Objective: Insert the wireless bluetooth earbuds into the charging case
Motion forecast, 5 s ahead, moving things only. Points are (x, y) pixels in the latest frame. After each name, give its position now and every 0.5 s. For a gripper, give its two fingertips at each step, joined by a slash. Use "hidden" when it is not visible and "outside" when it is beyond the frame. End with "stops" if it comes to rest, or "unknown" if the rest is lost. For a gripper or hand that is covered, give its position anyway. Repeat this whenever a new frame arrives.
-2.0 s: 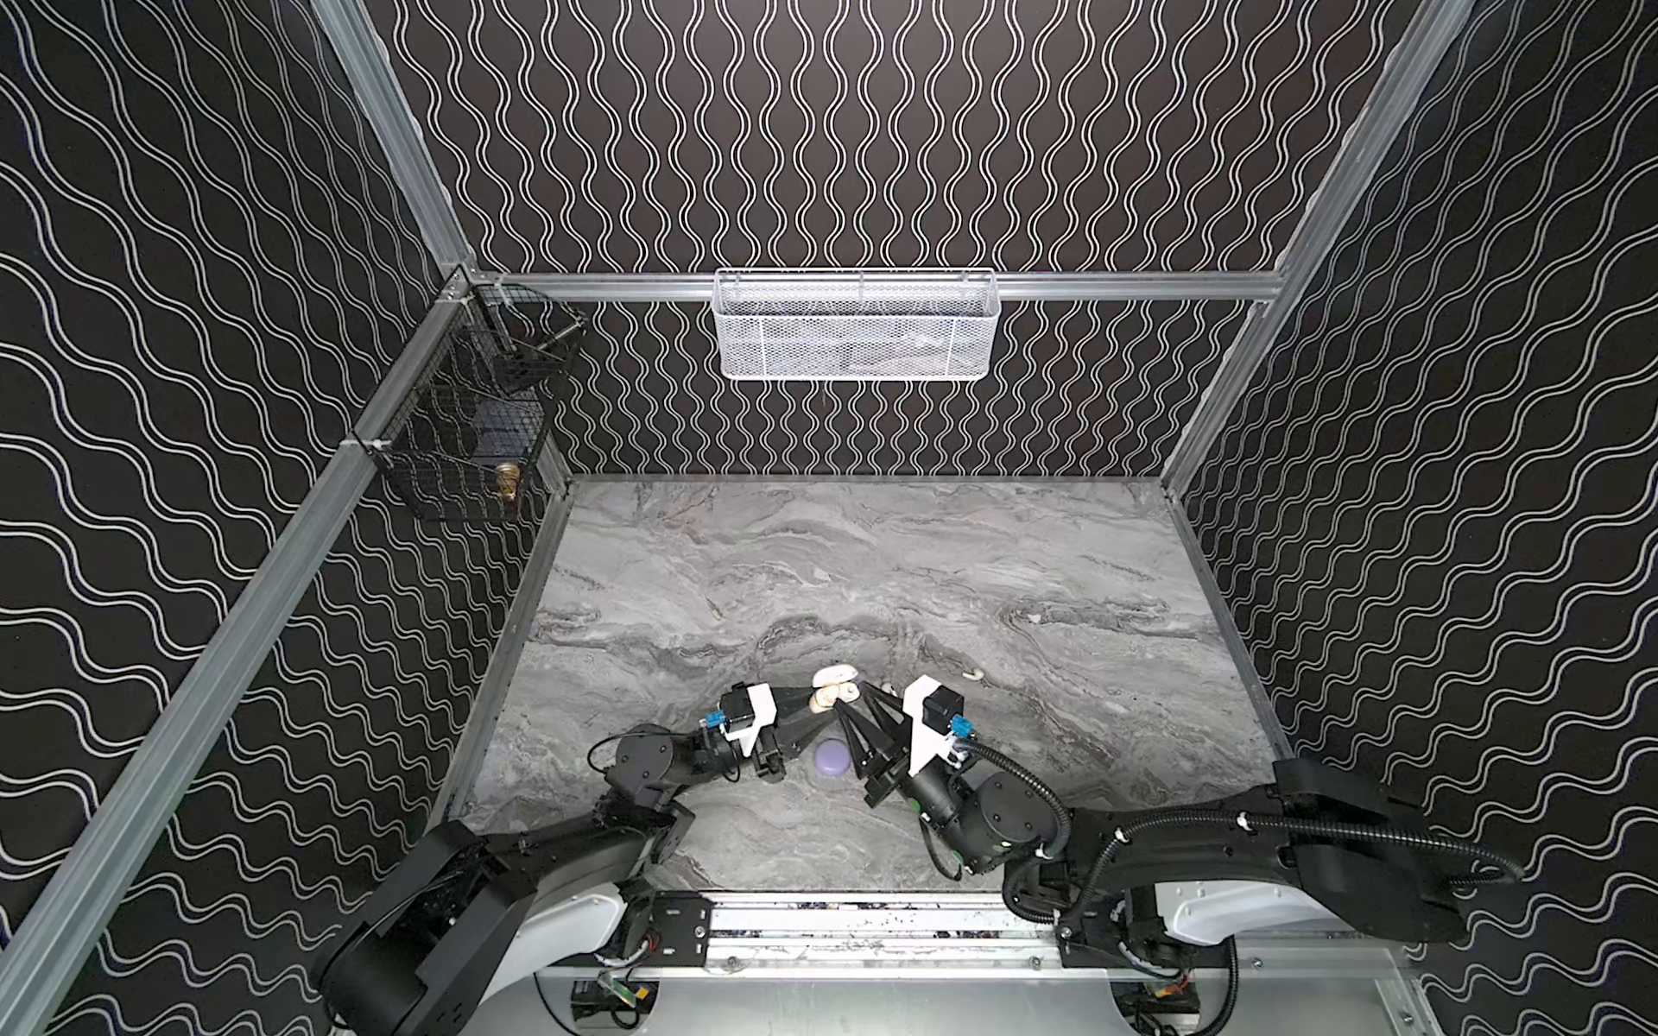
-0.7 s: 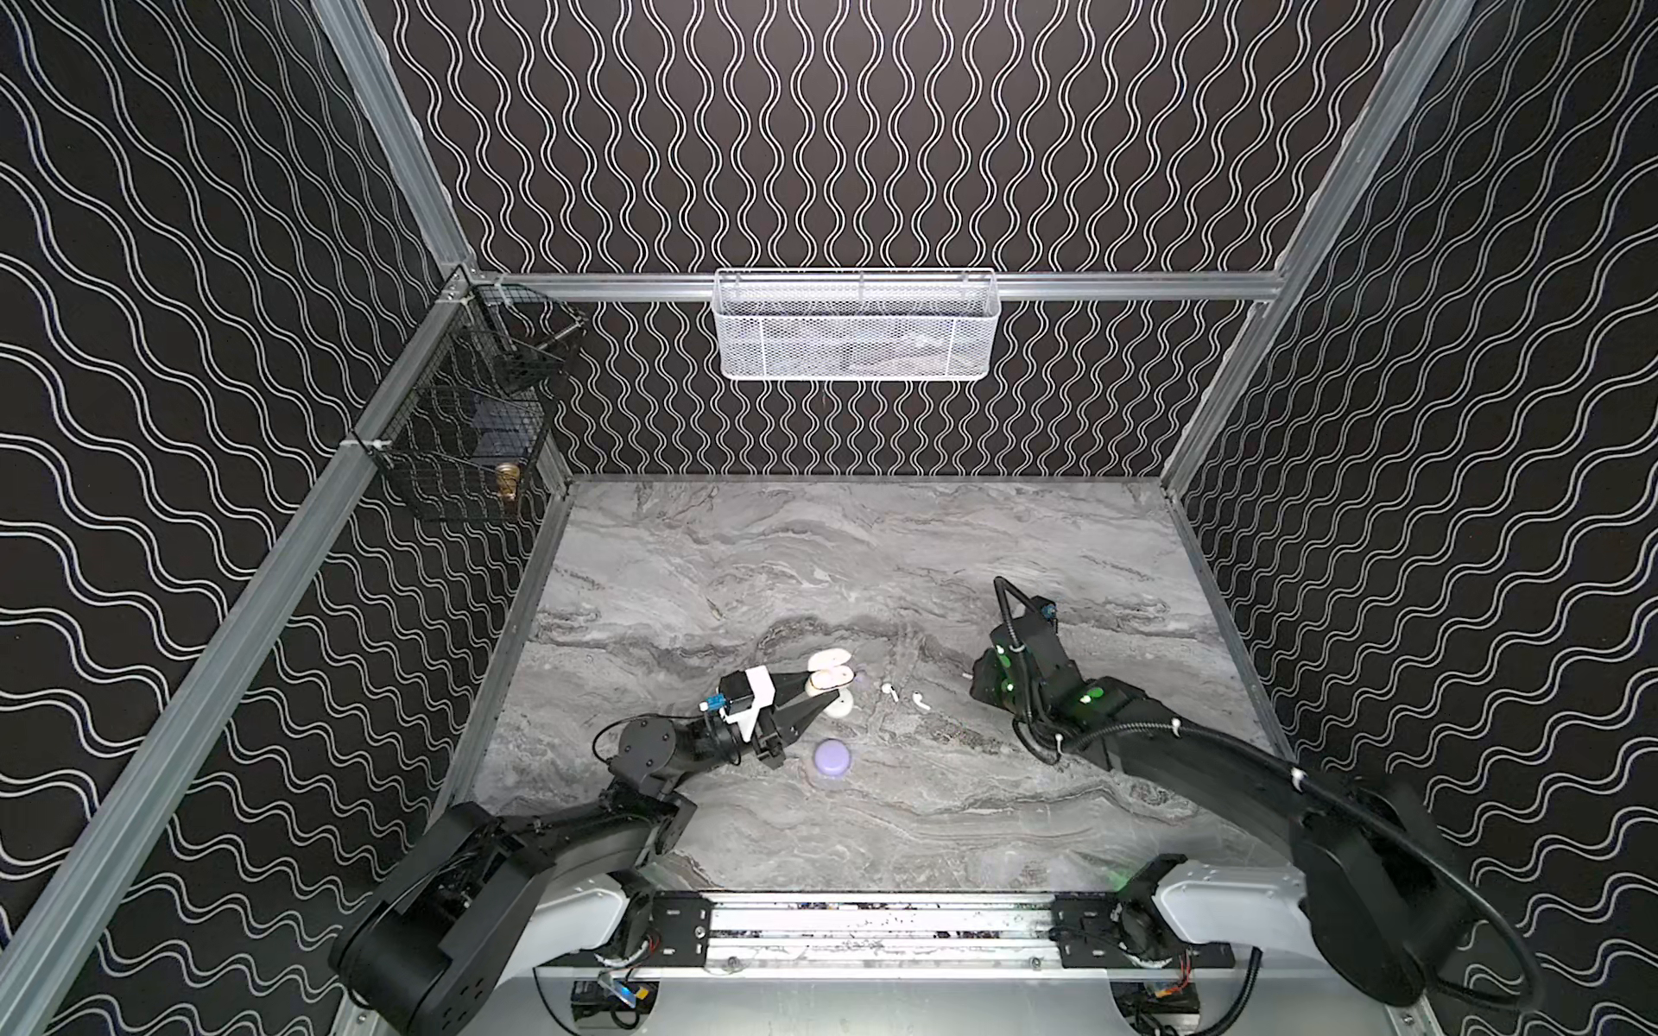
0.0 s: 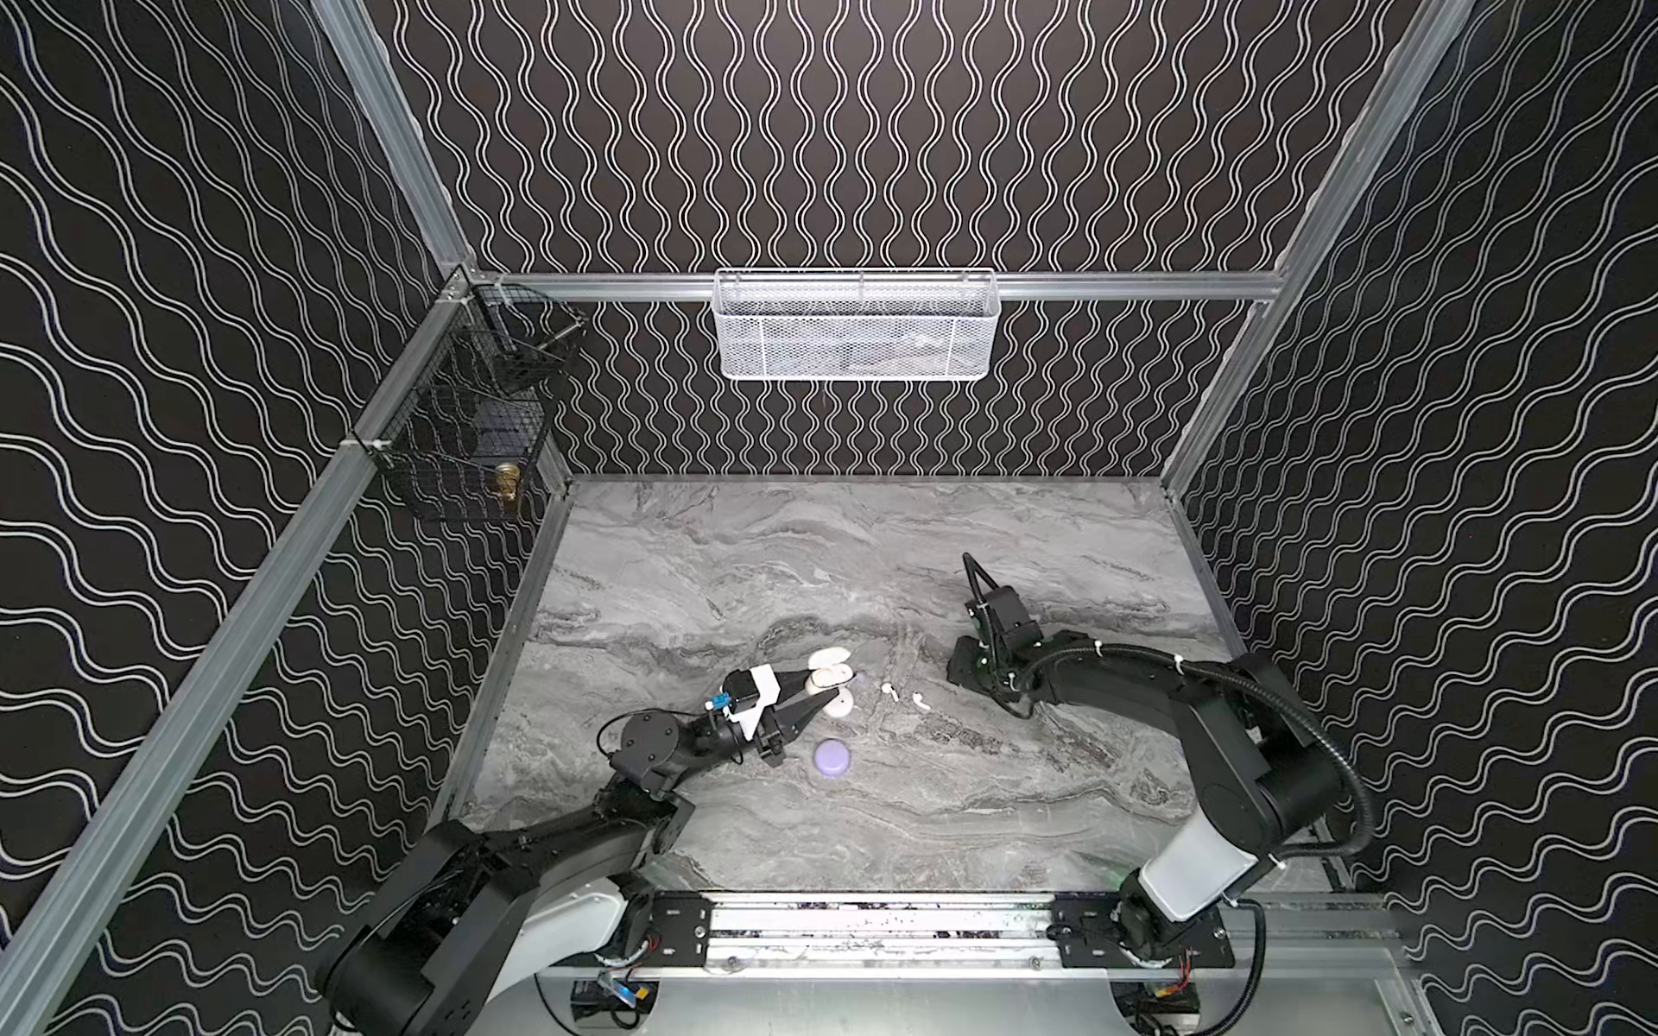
right gripper: (948, 679)/(961, 668) (945, 673)/(961, 668) (943, 669)/(962, 669) (943, 672)/(964, 672) (940, 668)/(956, 671) (940, 668)/(953, 671) (926, 681)/(934, 676) (888, 684)/(894, 673) (835, 679)/(843, 668) stops

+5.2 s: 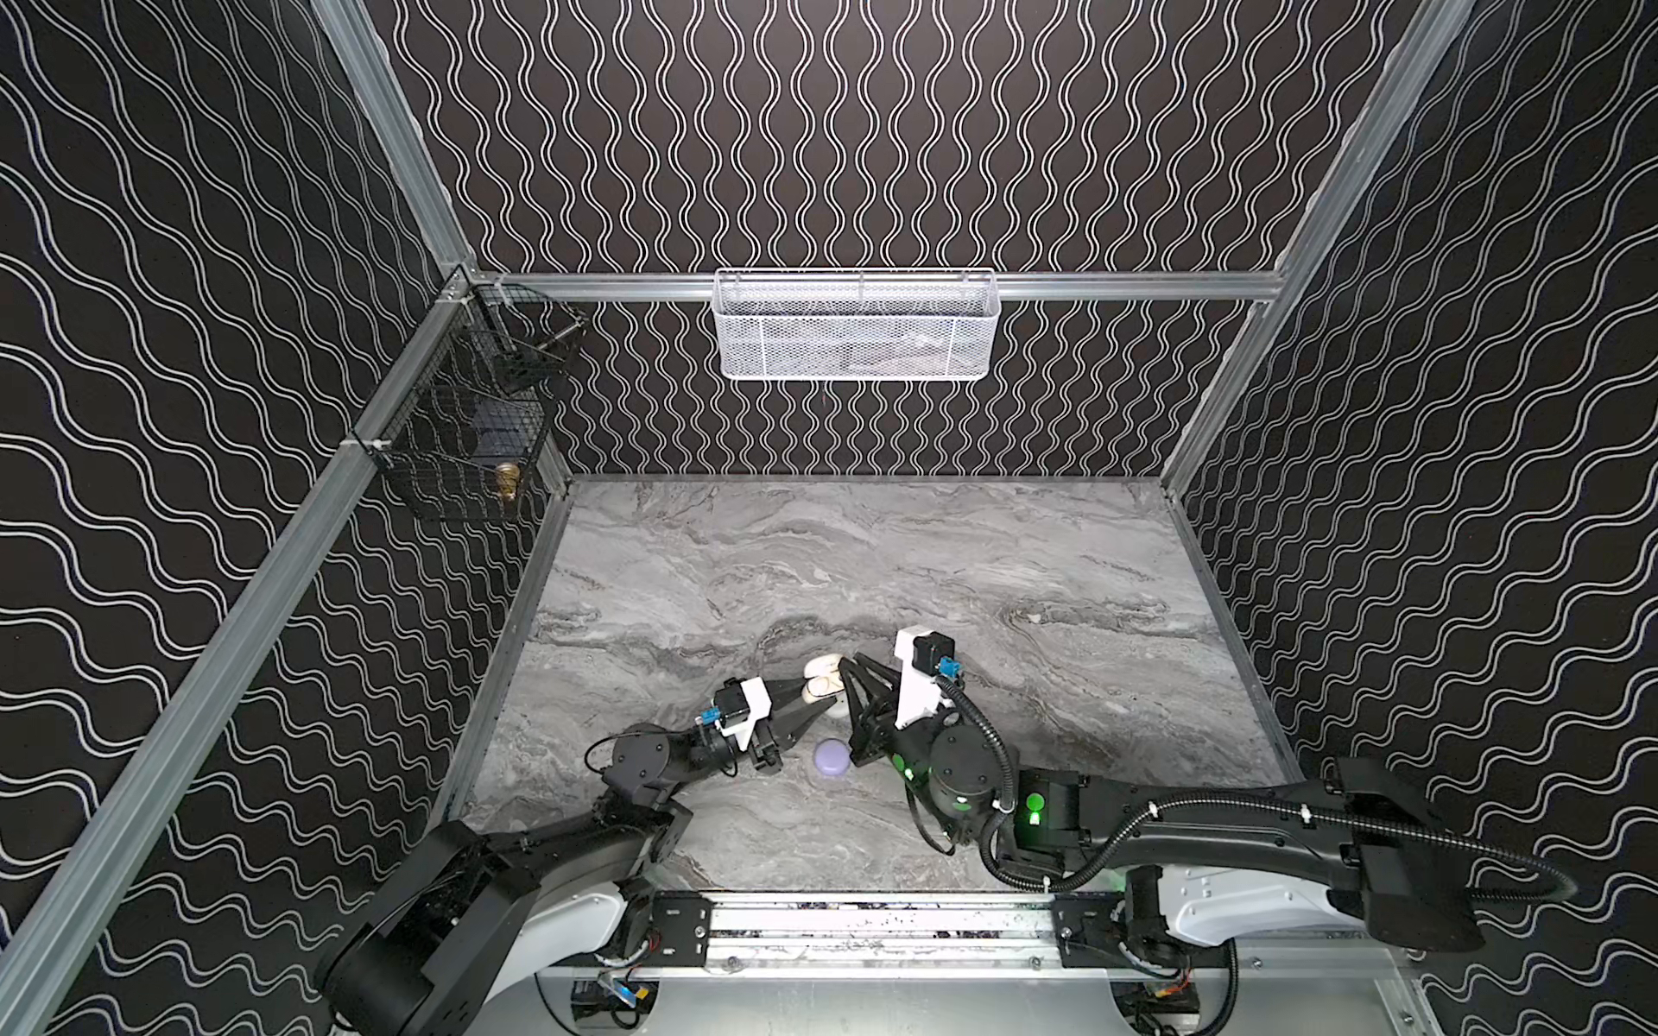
right gripper: (839, 668)/(847, 658) (834, 671)/(844, 660) (832, 669)/(843, 658) (832, 670)/(842, 659) (835, 678)/(845, 667) (835, 682)/(846, 672) (828, 680)/(839, 669) (821, 684)/(834, 671) (827, 684)/(844, 671) (855, 670)/(884, 655) (830, 644)/(851, 631)

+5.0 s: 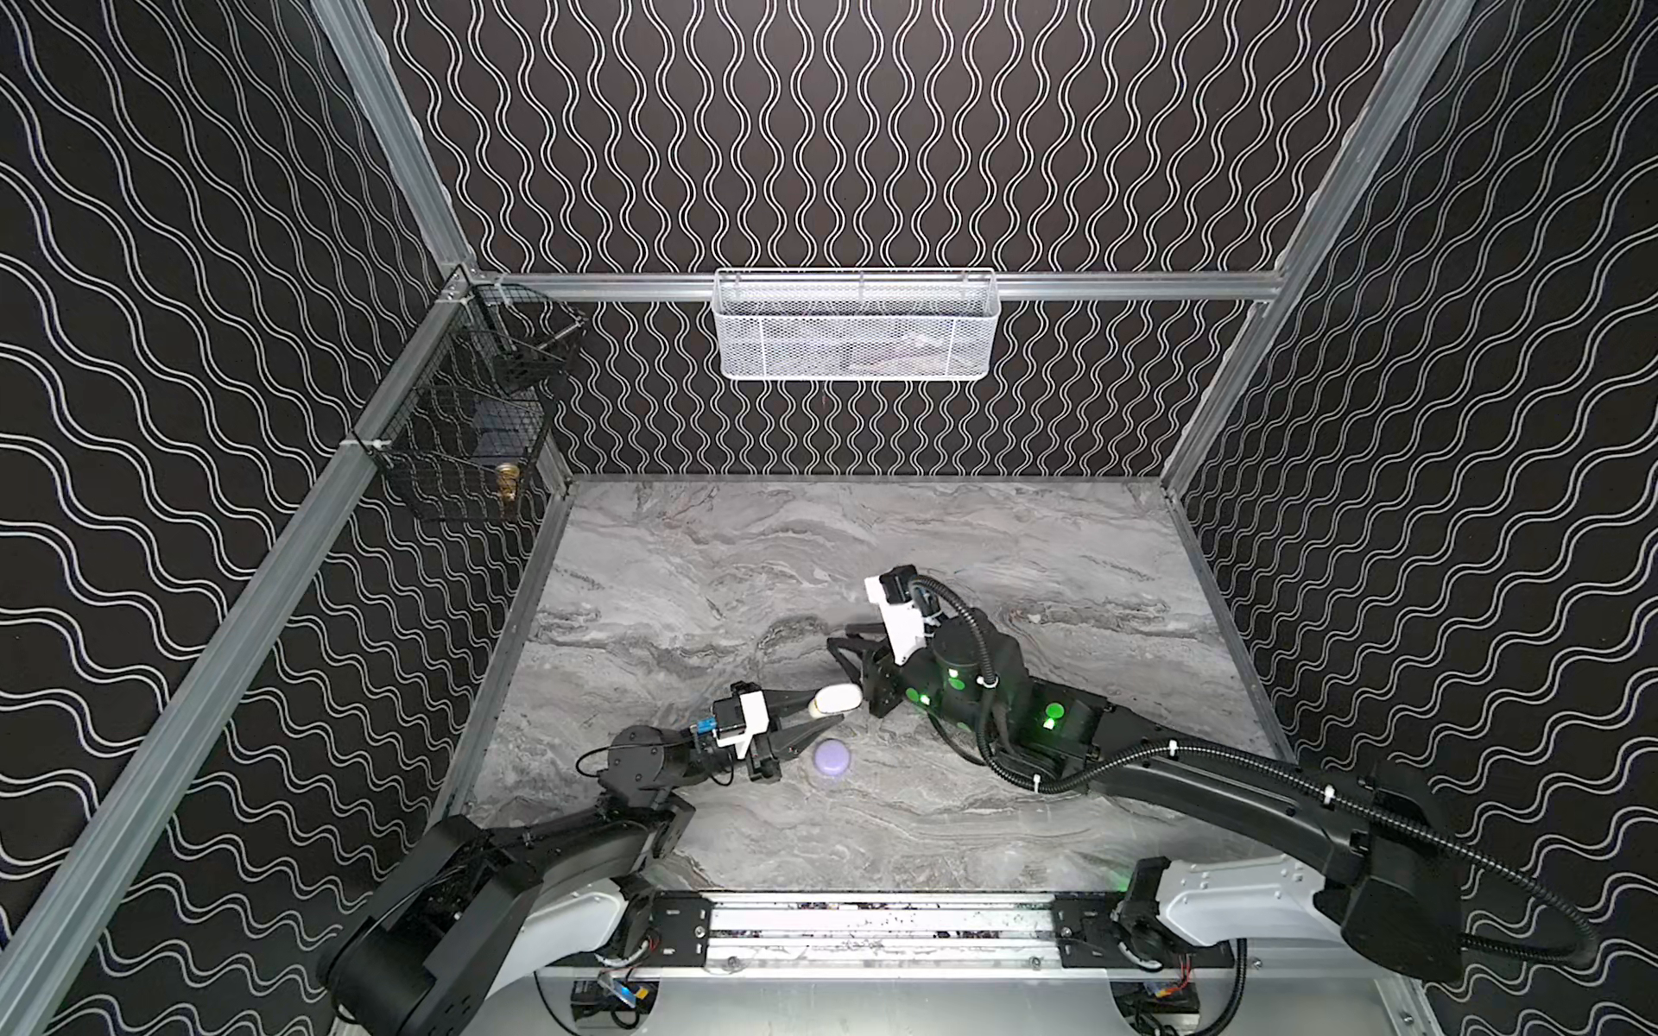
cream charging case: (834, 699) (832, 677) (811, 614) (769, 620) (754, 632) stops
left gripper: (824, 692)/(842, 715) (820, 671)/(842, 692) (800, 614)/(823, 627) (760, 613)/(776, 633) (752, 617)/(766, 641) (753, 612)/(768, 636) (728, 616)/(743, 645) stops
right gripper: (829, 642)/(850, 629) (849, 675)/(872, 658) (870, 669)/(899, 654) (849, 701)/(871, 686) (822, 718)/(843, 699) (808, 723)/(828, 702) (807, 740)/(827, 717) (828, 719)/(846, 699) (822, 712)/(842, 693) (816, 705)/(838, 688) (810, 701)/(833, 685)

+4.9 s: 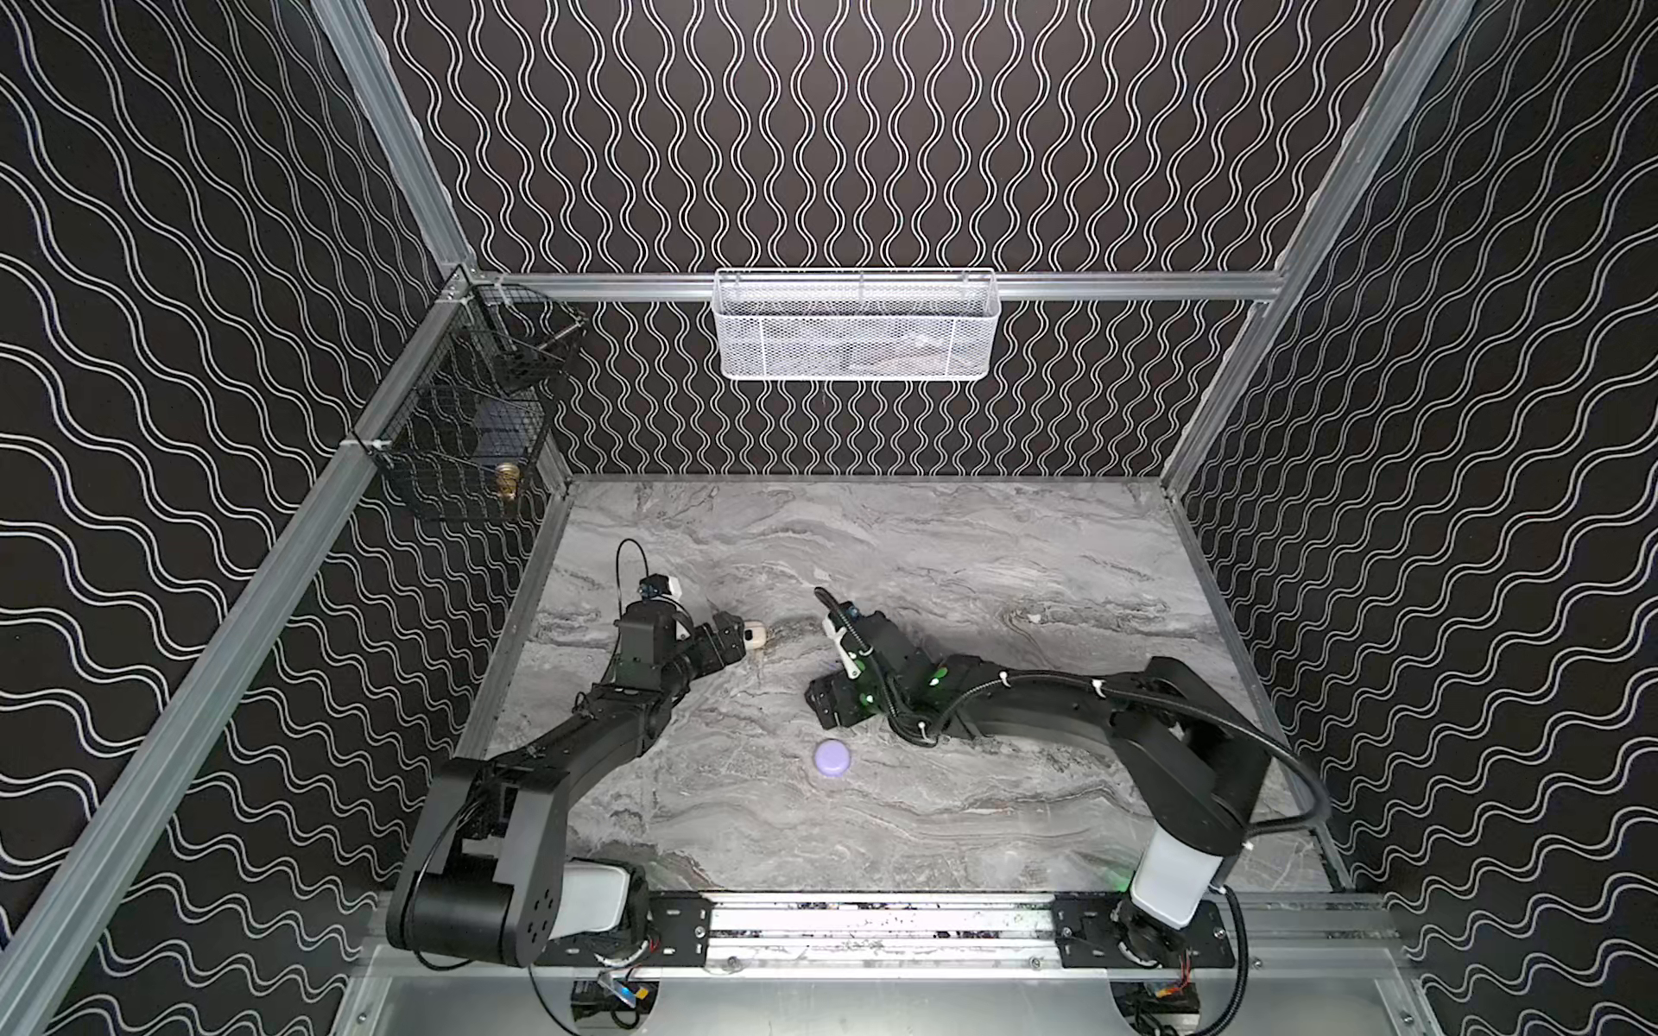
left gripper: (731, 616)/(746, 645) (731, 616)/(746, 645) (731, 616)/(746, 645) (731, 616)/(746, 645) (731, 616)/(746, 645) (731, 616)/(746, 645) (727, 613)/(741, 645) (753, 609)/(767, 641) (799, 606)/(814, 635) (837, 610)/(849, 637) (860, 625)/(865, 647)
right gripper: (811, 699)/(834, 684) (803, 712)/(827, 691) (790, 731)/(813, 708) (789, 722)/(817, 705) (796, 711)/(825, 698) (798, 712)/(826, 699) (811, 679)/(836, 664) (827, 659)/(850, 638) (844, 647)/(868, 618) (857, 641)/(881, 607) (863, 646)/(886, 610)

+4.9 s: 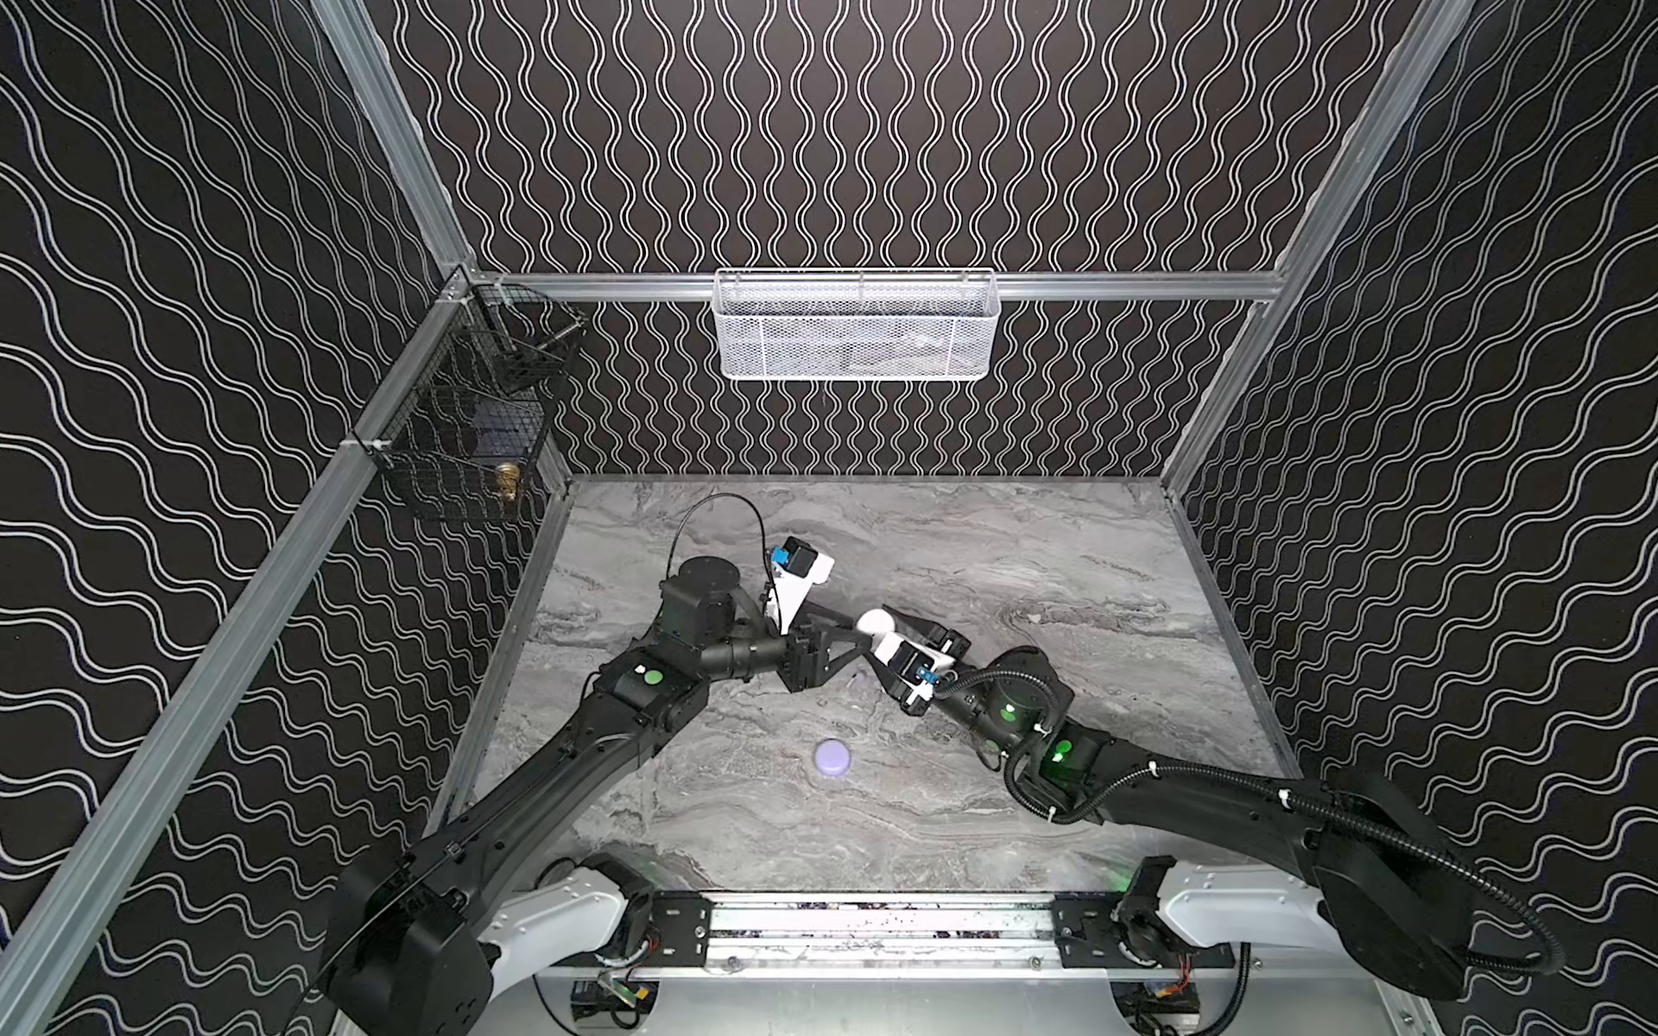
white round charging case: (876, 627) (876, 631) (874, 629) (872, 626) (869, 656) (871, 684) (877, 687) (870, 697) (860, 689) stops
left gripper: (858, 624)/(863, 647) (868, 626)/(876, 647) (868, 624)/(877, 644) (864, 621)/(876, 639) (863, 648)/(874, 669) (865, 675)/(876, 698) (869, 680)/(881, 705) (861, 693)/(874, 717) (850, 688)/(865, 709) stops
right gripper: (863, 645)/(886, 609) (865, 649)/(886, 615) (873, 663)/(905, 616) (882, 679)/(929, 616) (887, 688)/(928, 630) (883, 692)/(909, 646) (893, 682)/(913, 637) (934, 608)/(963, 579) (936, 630)/(959, 616) (919, 680)/(933, 670) (910, 690)/(925, 683)

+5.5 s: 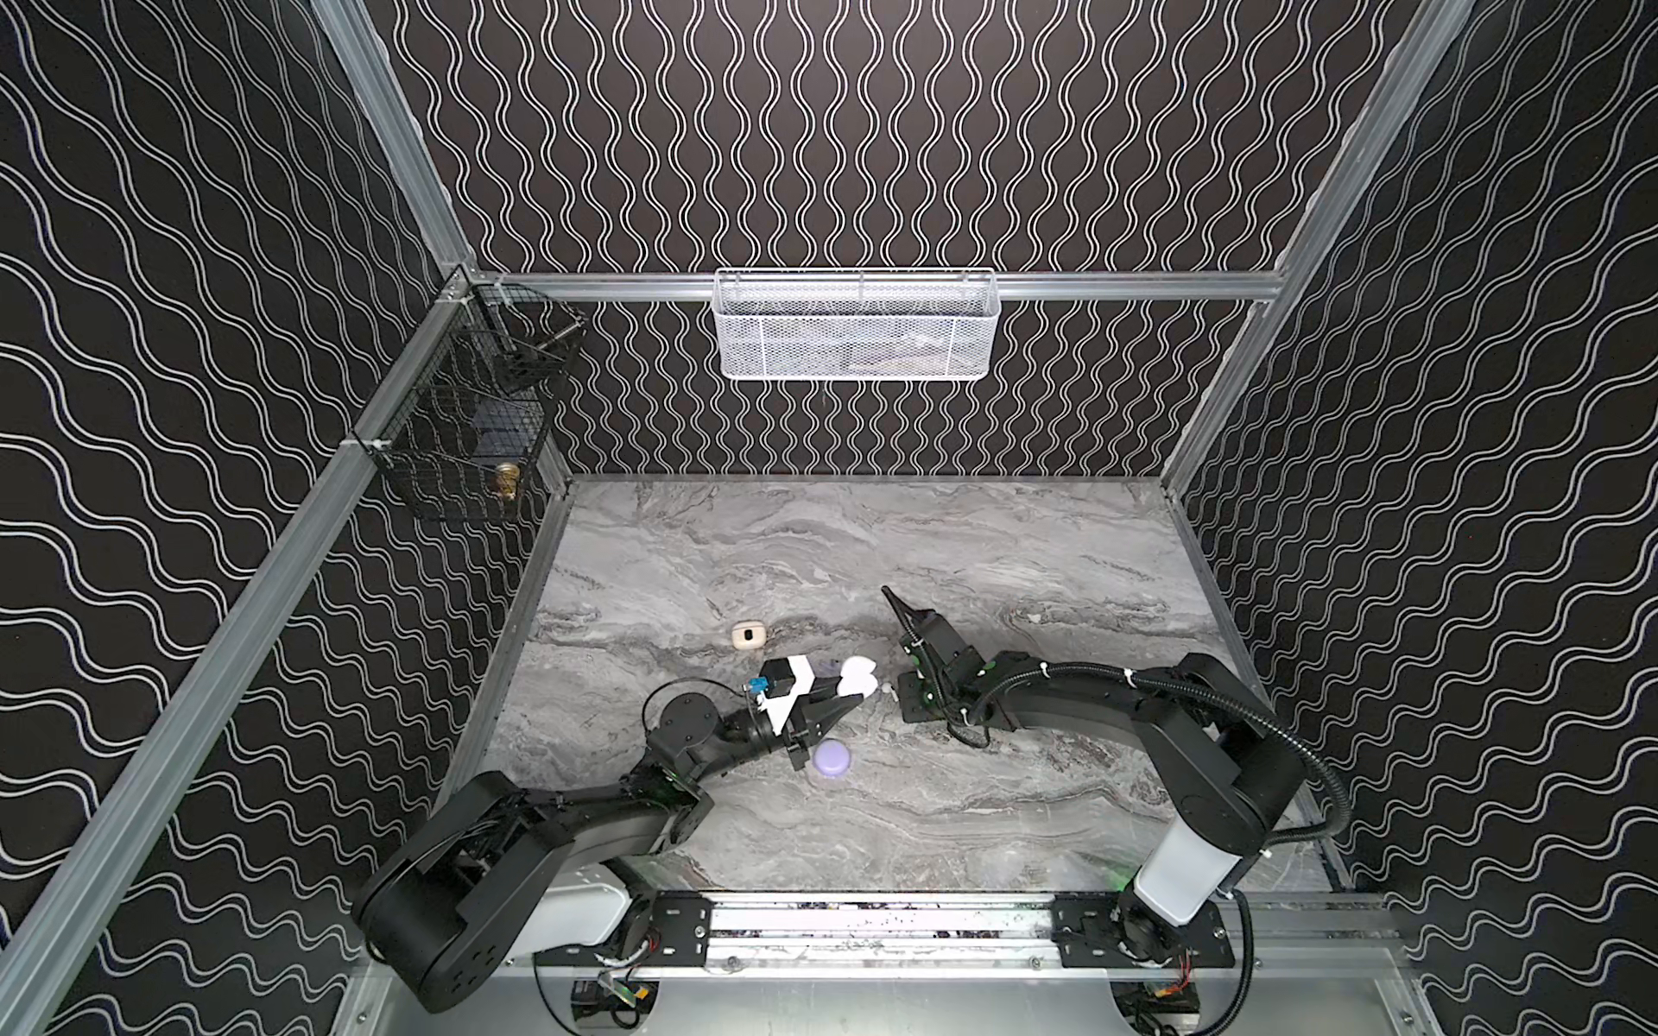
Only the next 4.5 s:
white round charging case: (858, 676) (855, 681) (849, 688) (846, 696) (846, 704) stops
white earbud: hidden hidden (925, 650) (900, 681) (873, 700) (860, 699) (853, 699) stops
left gripper: (847, 679)/(865, 697) (845, 681)/(863, 702) (839, 688)/(857, 711) (835, 698)/(853, 720) (834, 707)/(852, 727) stops
right gripper: (901, 699)/(917, 694) (911, 704)/(922, 697) (923, 670)/(930, 660) (903, 686)/(908, 674) (875, 706)/(882, 693) (863, 704)/(871, 692) (855, 704)/(863, 692) stops

